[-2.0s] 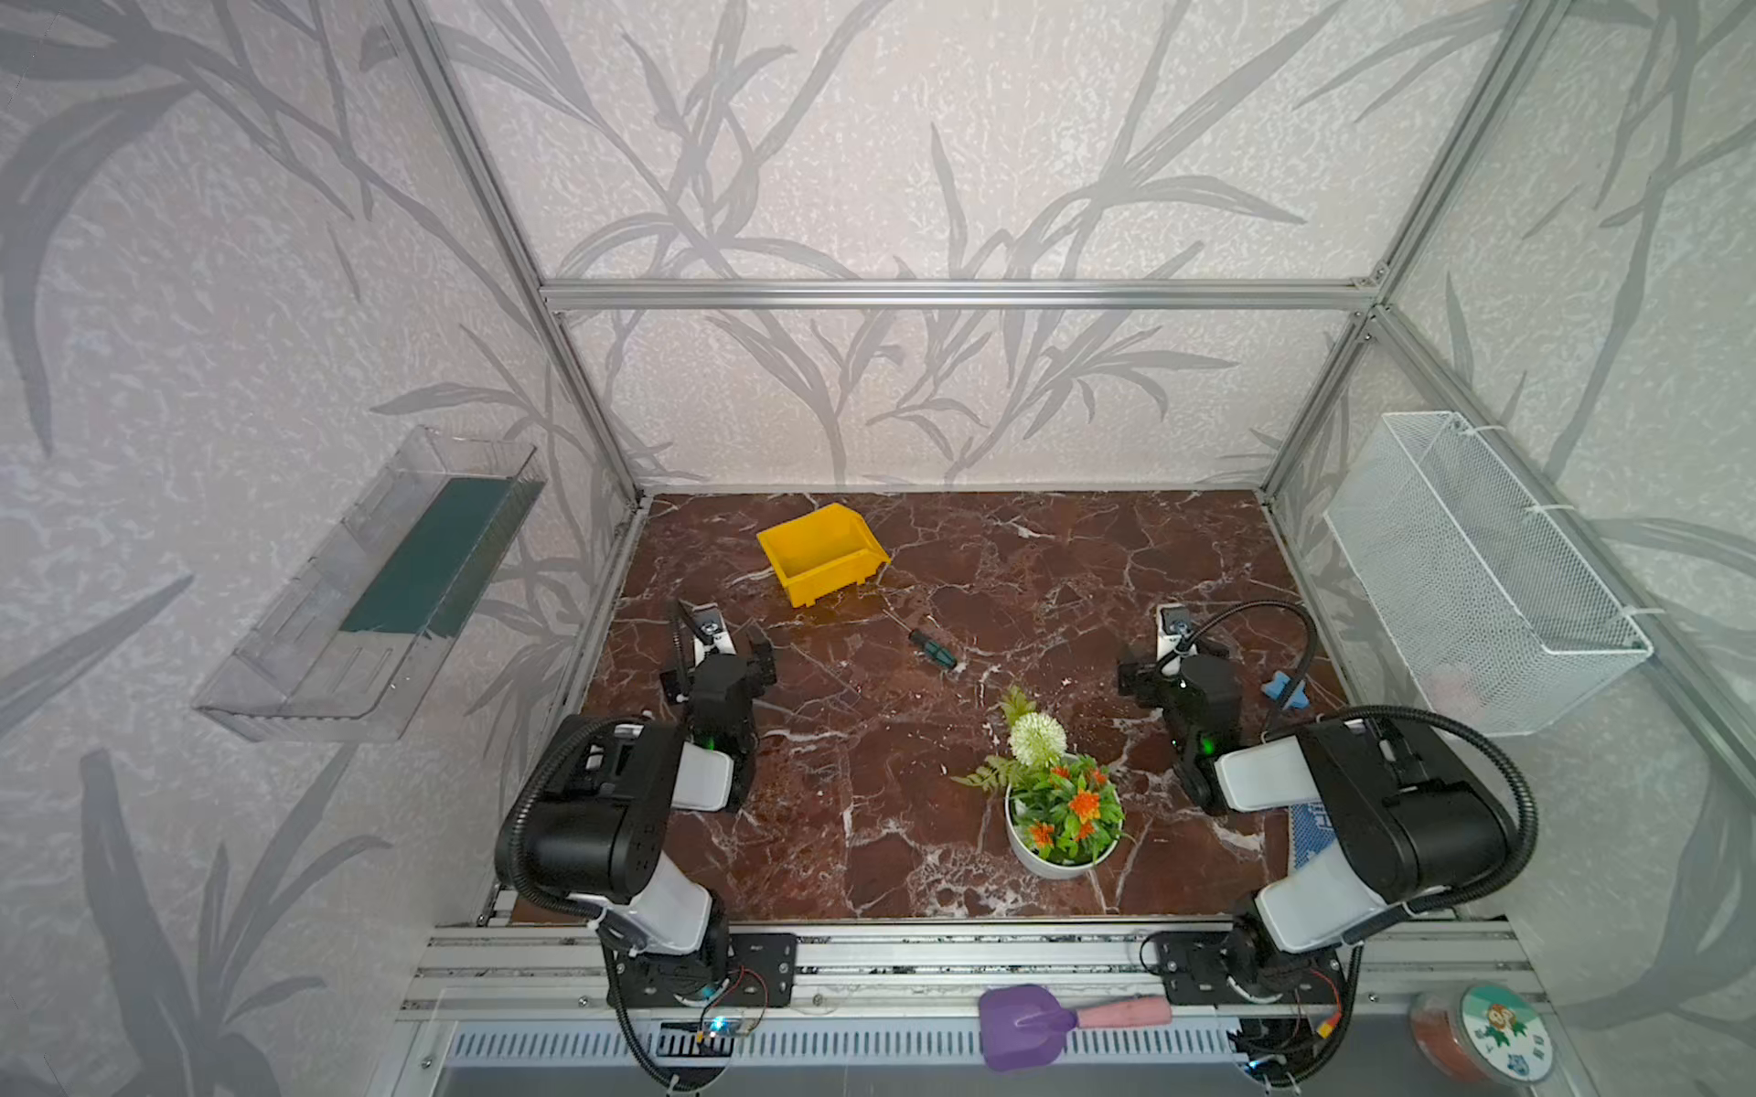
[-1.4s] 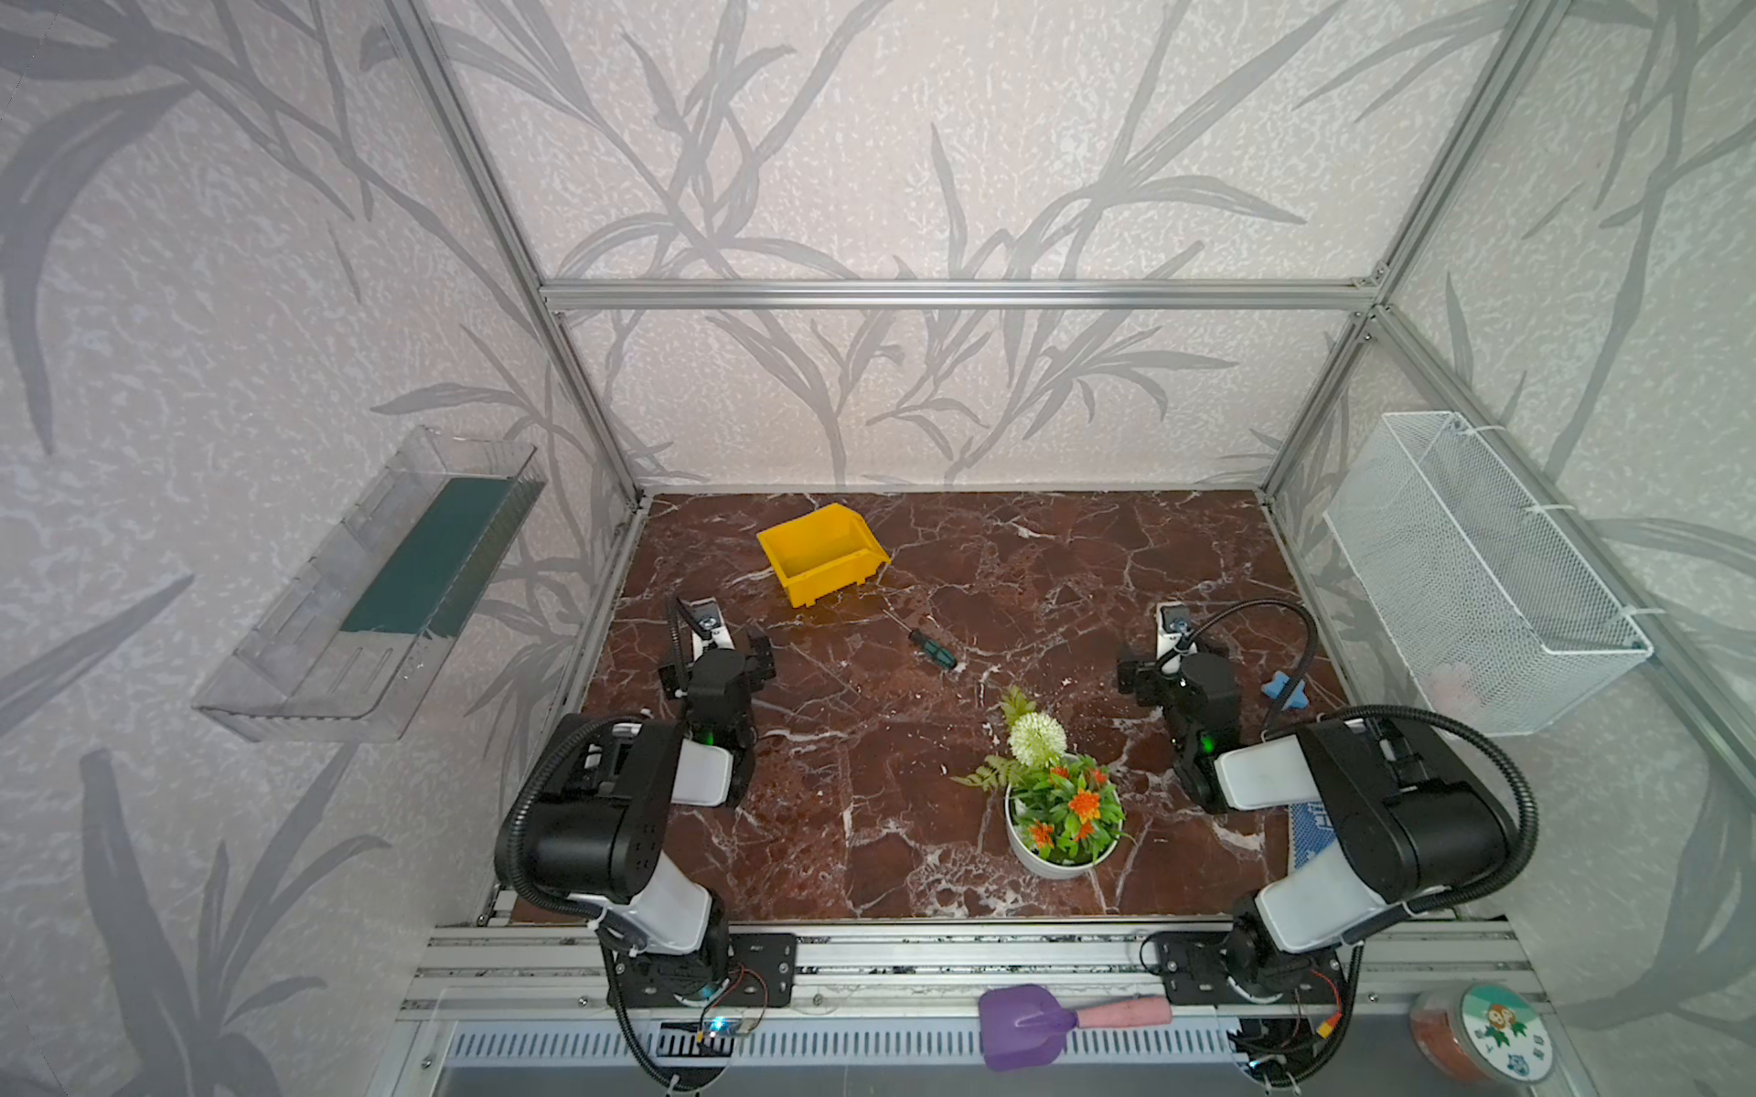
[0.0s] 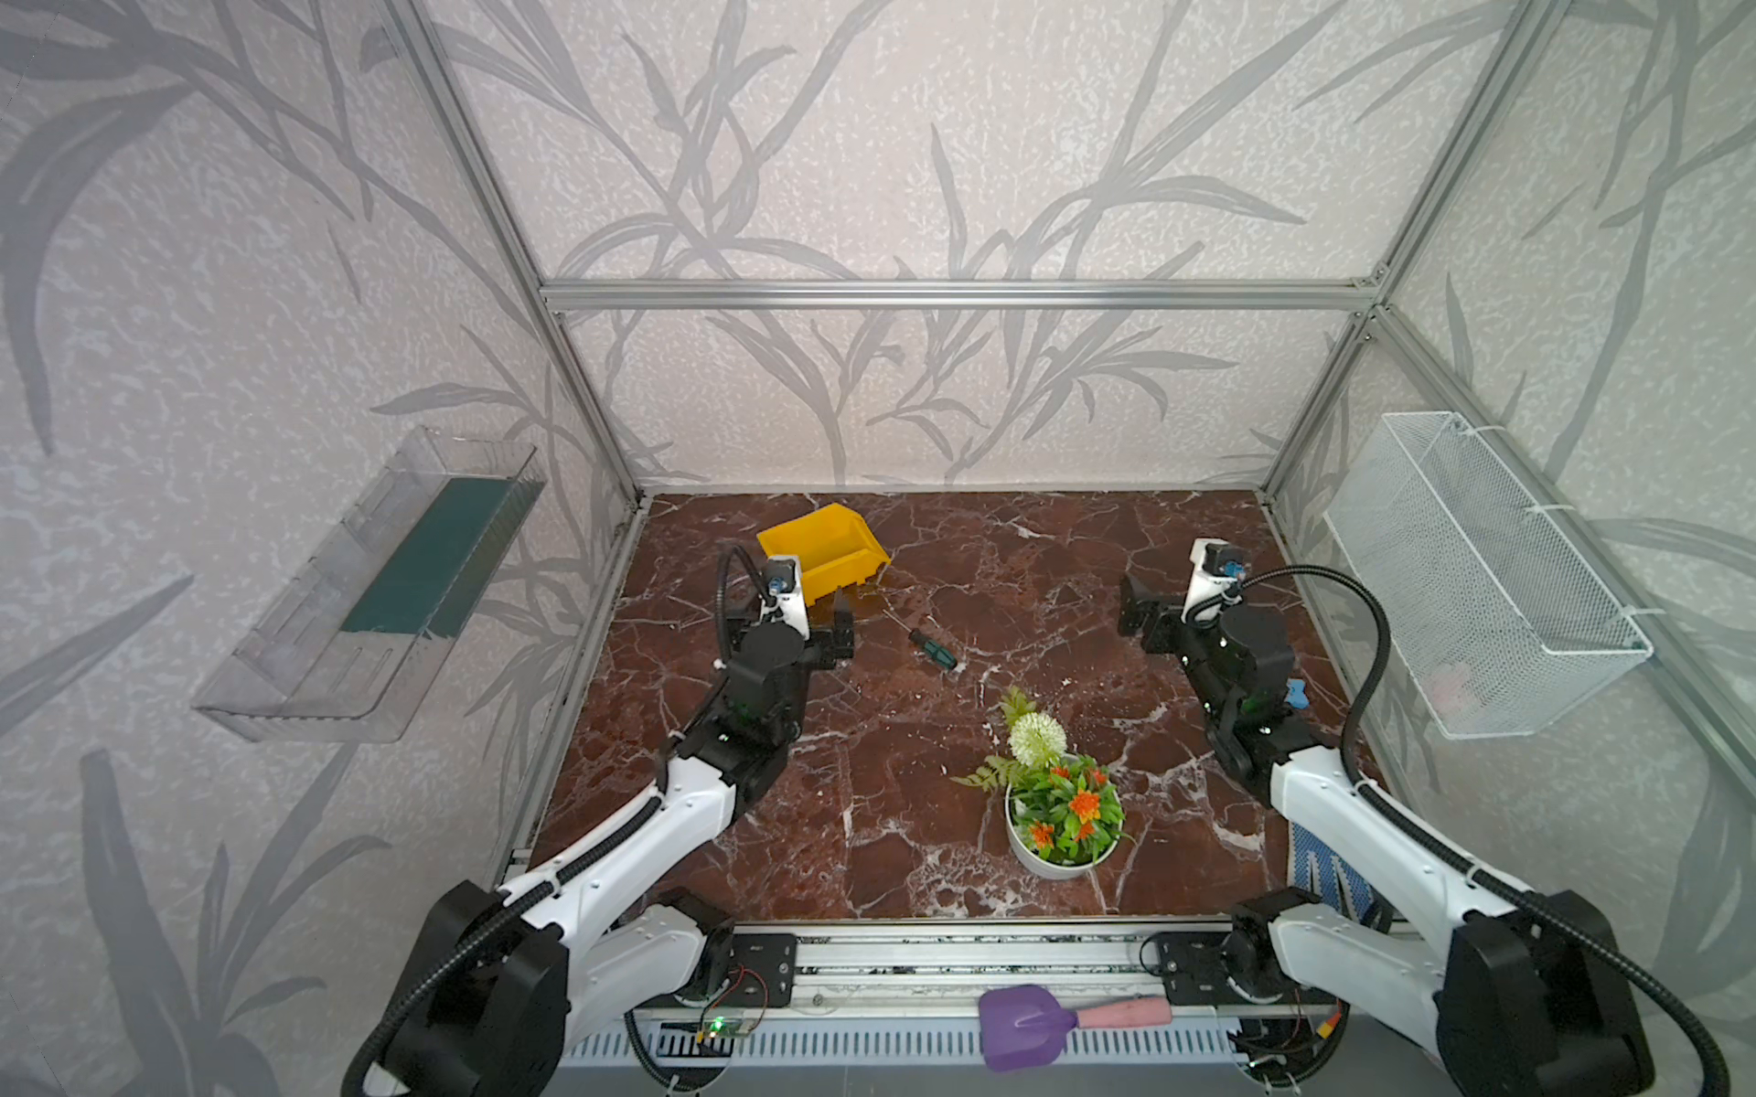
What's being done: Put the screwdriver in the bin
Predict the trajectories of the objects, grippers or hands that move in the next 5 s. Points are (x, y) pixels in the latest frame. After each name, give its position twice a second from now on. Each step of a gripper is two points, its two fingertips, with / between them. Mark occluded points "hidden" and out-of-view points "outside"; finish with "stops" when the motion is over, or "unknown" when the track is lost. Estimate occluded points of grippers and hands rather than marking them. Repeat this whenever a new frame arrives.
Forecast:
yellow plastic bin: (823, 554) (823, 554) (823, 554) (823, 554) (823, 554) (823, 554) (819, 556) (822, 587) (845, 613) (872, 636) (900, 658)
left gripper: (823, 612)/(848, 617) (812, 613)/(835, 627) (800, 614)/(823, 636) (805, 592)/(825, 617) (836, 535)/(851, 555) (871, 535)/(887, 536) (871, 557)/(888, 561) (861, 575)/(880, 576) (843, 588)/(864, 590) (824, 600)/(846, 605) (804, 612)/(829, 620)
right gripper: (1122, 584)/(1144, 590) (1046, 609)/(1066, 609) (970, 635)/(988, 628) (941, 651)/(956, 640) (982, 652)/(994, 644) (1019, 646)/(1030, 638) (1026, 644)/(1037, 636) (1026, 644)/(1037, 636) (1001, 641)/(1011, 632) (970, 637)/(979, 627) (938, 634)/(947, 623)

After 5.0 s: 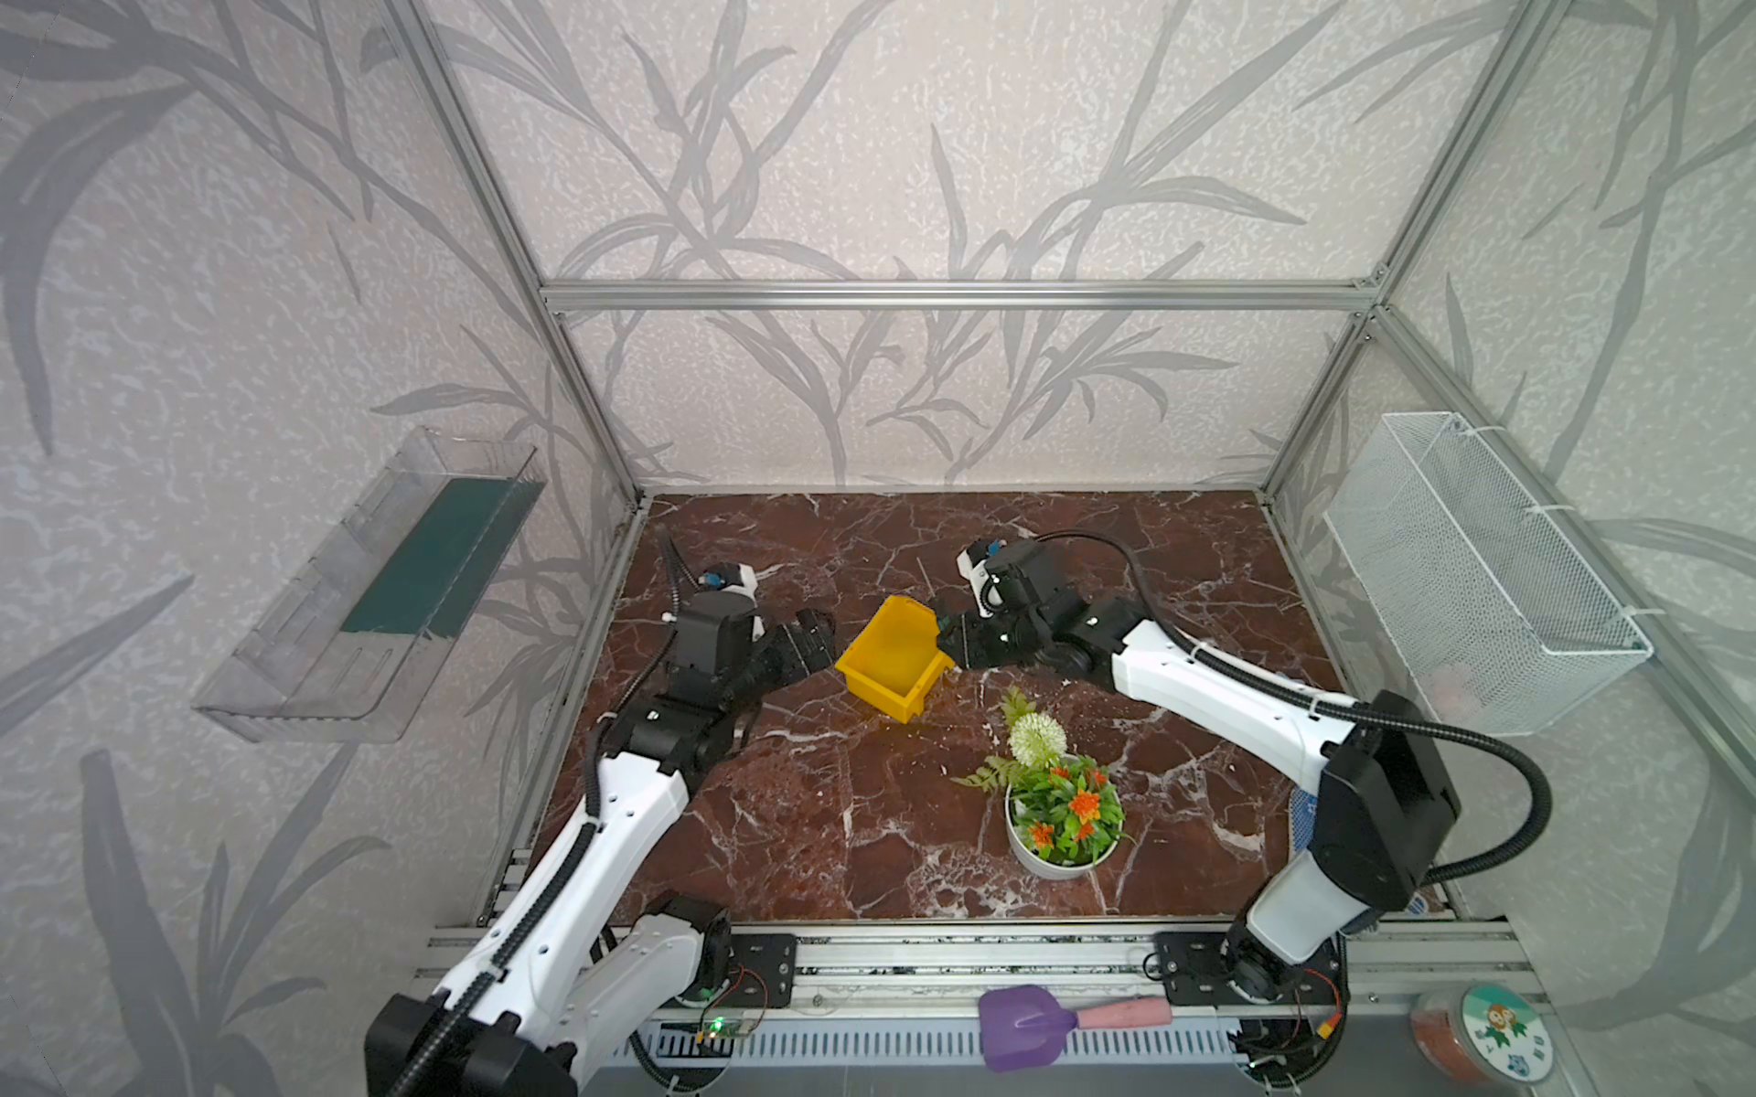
left gripper: (804, 612)/(829, 620) (797, 608)/(824, 618) (790, 605)/(818, 615) (785, 604)/(814, 613) (778, 610)/(806, 619) (762, 621)/(789, 630) (745, 632)/(773, 641) stops
right gripper: (938, 634)/(947, 623) (911, 654)/(921, 645) (895, 669)/(907, 661) (893, 671)/(909, 665) (924, 667)/(943, 661) (1004, 660)/(1025, 655) (1085, 654)/(1106, 648) (1129, 657)/(1151, 651) (1120, 676)/(1142, 668) (1131, 656)/(1151, 650) (1132, 649)/(1153, 644)

